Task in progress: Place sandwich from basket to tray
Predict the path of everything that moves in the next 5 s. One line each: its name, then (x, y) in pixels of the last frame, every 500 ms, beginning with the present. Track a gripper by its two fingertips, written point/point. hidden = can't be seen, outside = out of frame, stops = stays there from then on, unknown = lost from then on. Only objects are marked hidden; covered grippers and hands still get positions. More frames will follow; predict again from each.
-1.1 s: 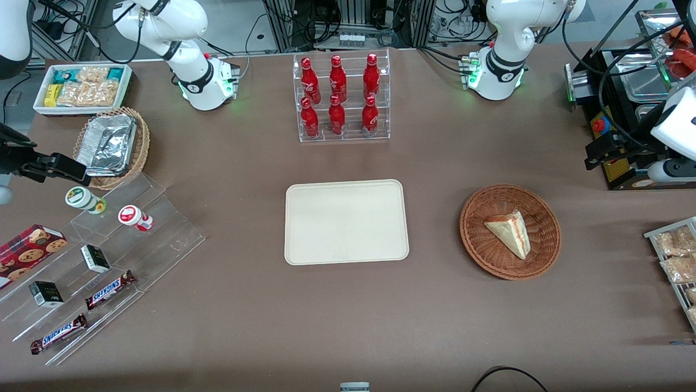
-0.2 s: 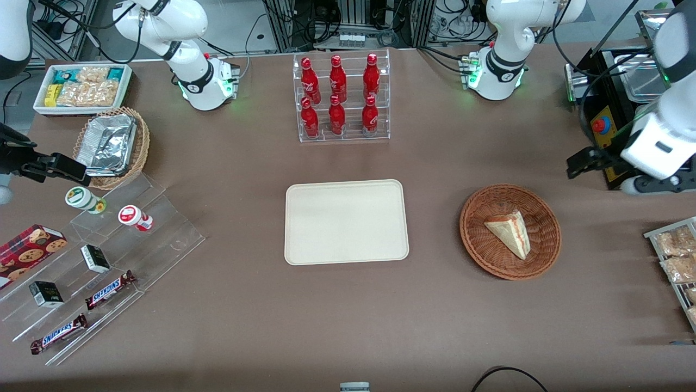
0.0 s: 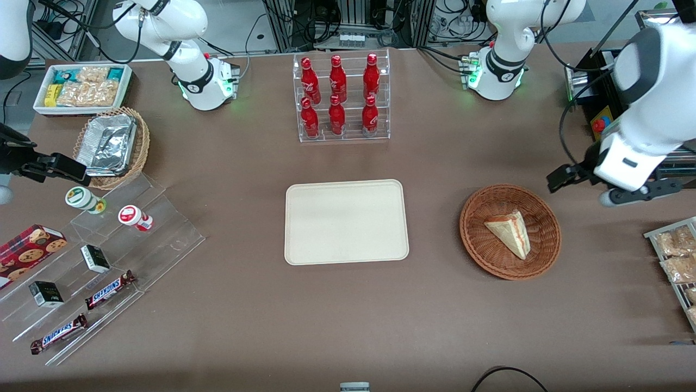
triangular sandwich: (510, 233) (510, 233) (510, 233) (510, 233) (510, 233) (511, 234) (514, 234) (489, 232) (432, 232) (381, 227) (345, 219)
gripper: (553, 189)/(590, 181) (521, 208)/(550, 195) (508, 217)/(534, 203) (503, 223)/(528, 210) (501, 227)/(525, 213) (504, 227)/(517, 219) (514, 226)/(520, 222) (495, 220)/(500, 218) (430, 210)/(435, 209) (370, 203)/(376, 203) (343, 200)/(348, 200)

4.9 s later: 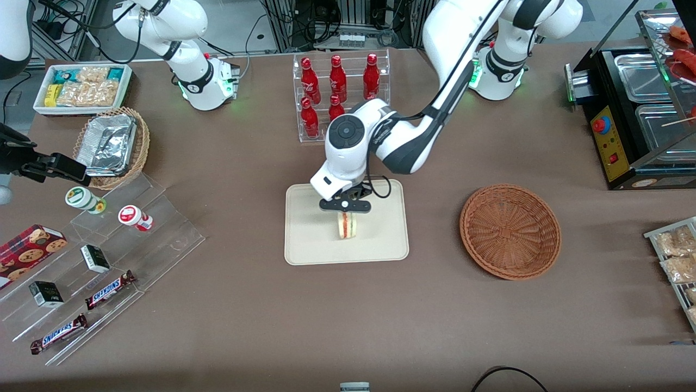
gripper: (345, 200)/(350, 200) (341, 200)/(346, 200) (342, 201)/(347, 202) (336, 202)/(352, 202) (329, 197)/(360, 197) (367, 198)/(402, 191) (434, 196)/(472, 186) (503, 187)/(544, 178) (569, 151)/(614, 147) (593, 134)/(638, 132) (594, 144)/(640, 142)

